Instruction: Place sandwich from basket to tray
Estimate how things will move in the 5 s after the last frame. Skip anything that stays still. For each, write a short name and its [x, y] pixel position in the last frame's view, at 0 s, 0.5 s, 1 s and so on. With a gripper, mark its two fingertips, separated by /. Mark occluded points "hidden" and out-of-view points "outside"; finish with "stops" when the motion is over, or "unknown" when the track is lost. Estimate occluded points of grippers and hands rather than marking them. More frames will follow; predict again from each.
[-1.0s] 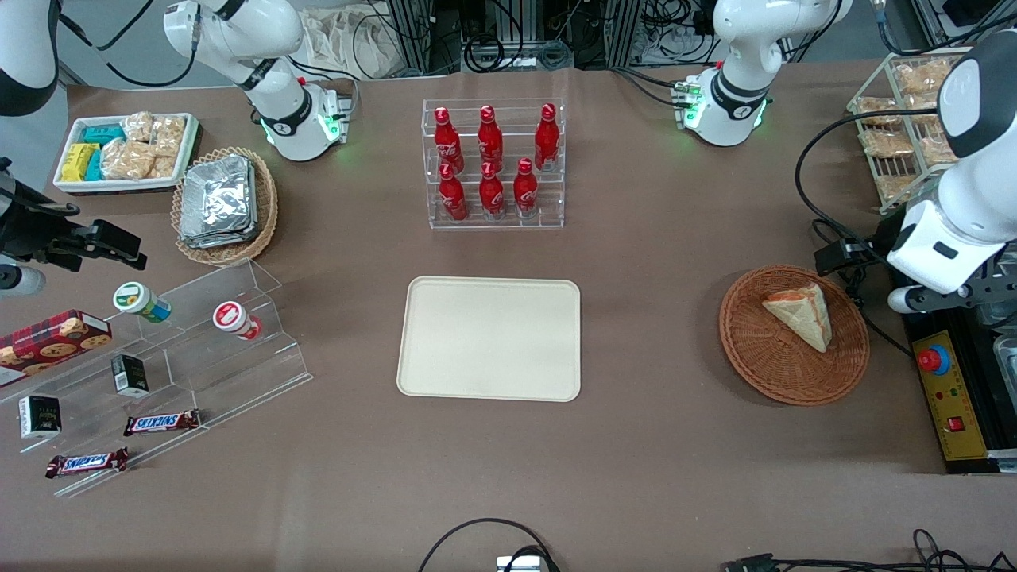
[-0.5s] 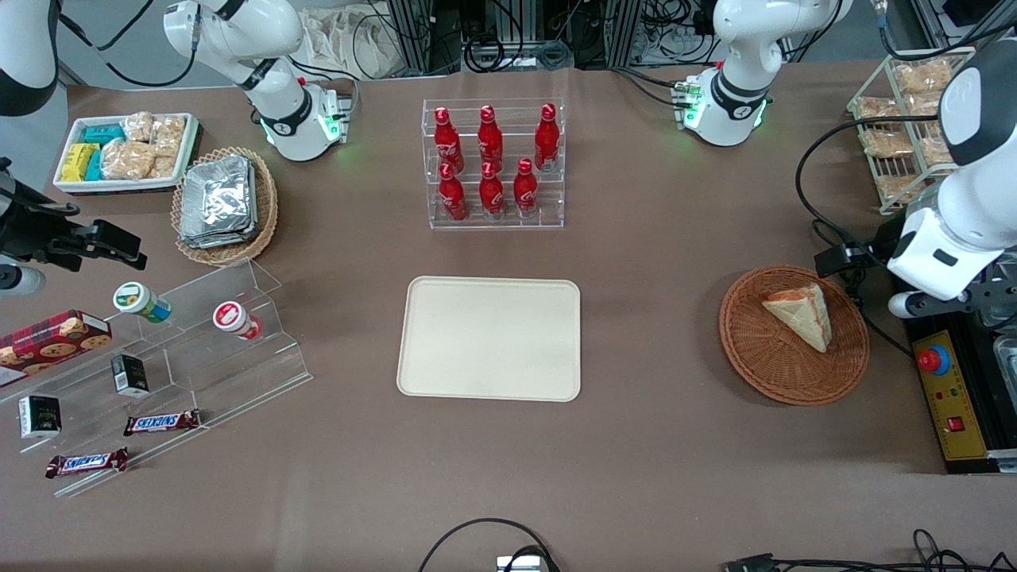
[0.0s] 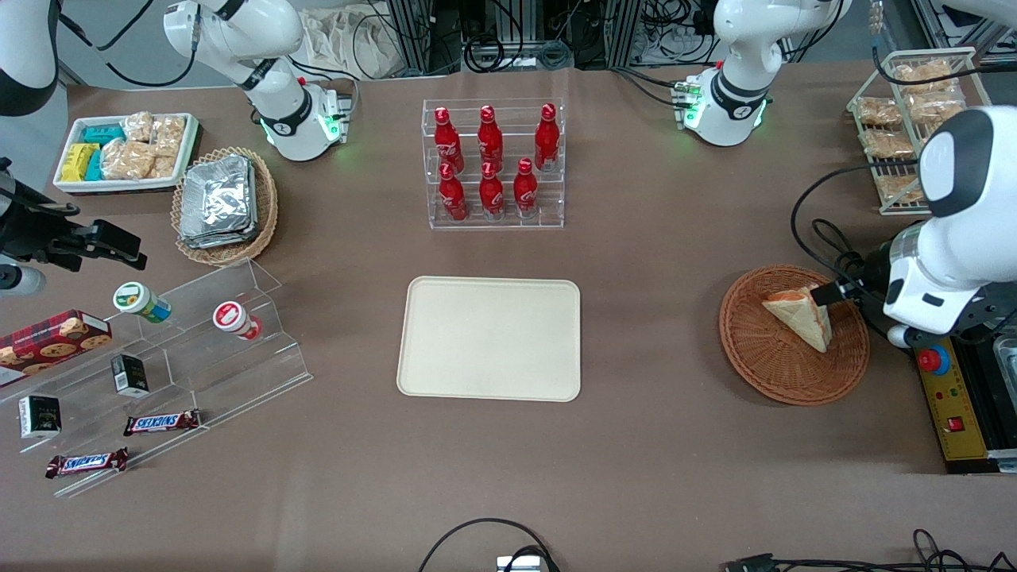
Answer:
triangular sandwich: [801, 315] [801, 315] [801, 315] [801, 315] [801, 315] [813, 315] [833, 315] [865, 307] [764, 312] hidden hidden
gripper: [817, 296]/[866, 276] [817, 312]/[850, 281] [815, 320]/[840, 289] [807, 318]/[829, 286] [796, 323]/[815, 291] [786, 323]/[796, 304] [809, 318]/[819, 306] [858, 300]/[868, 294] [762, 297]/[775, 295] [638, 323]/[651, 322] [562, 320]/[572, 320]

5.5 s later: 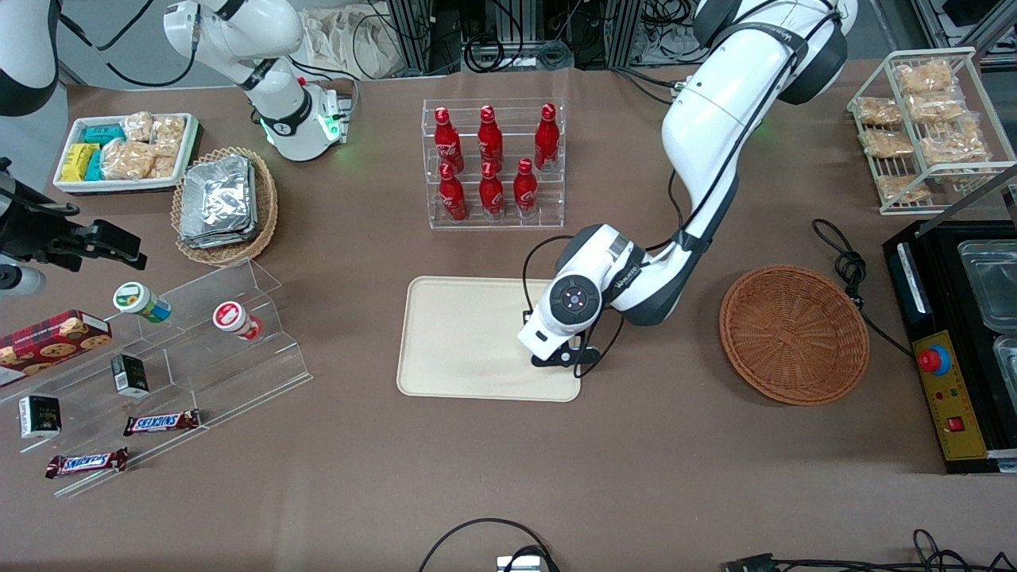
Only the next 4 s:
gripper: [549, 320]/[559, 319] [545, 321]/[567, 319] [539, 322]/[581, 318] [569, 296]/[614, 292] [643, 280]/[692, 278] [754, 269]/[807, 268] [793, 276]/[852, 275] [778, 285]/[840, 285] [807, 259]/[869, 256]

